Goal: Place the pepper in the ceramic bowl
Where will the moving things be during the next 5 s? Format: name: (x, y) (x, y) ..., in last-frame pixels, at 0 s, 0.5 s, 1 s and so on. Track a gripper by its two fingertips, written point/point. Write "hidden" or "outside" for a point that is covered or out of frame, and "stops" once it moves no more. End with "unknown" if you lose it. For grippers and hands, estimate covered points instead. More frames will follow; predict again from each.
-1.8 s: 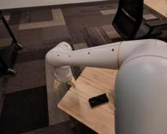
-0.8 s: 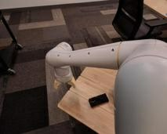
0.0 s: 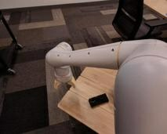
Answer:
robot's right gripper: (59, 88)/(75, 86) (59, 88)/(75, 86) (59, 88)/(75, 86) (59, 88)/(75, 86) (59, 88)/(75, 86) (59, 88)/(75, 86) (59, 88)/(75, 86) (59, 88)/(75, 86) (69, 84)/(85, 84) (88, 82)/(104, 82) (96, 82)/(112, 82)

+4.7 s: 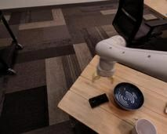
robot's right gripper: (95, 82)/(111, 82) (96, 82)/(112, 82) (115, 83)/(132, 87) (142, 95)/(160, 93) (148, 98)/(163, 91) (155, 103)/(165, 92) (165, 117)/outside (165, 125)/(165, 107) (165, 126)/(165, 108) outside/(162, 118) outside/(156, 119)

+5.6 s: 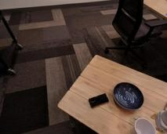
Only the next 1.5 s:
orange pepper: (146, 124) (146, 124) (151, 122) (147, 106)
robot's right gripper: outside/(151, 117) outside/(149, 117) (152, 126)/(152, 124) (148, 103)/(148, 102)

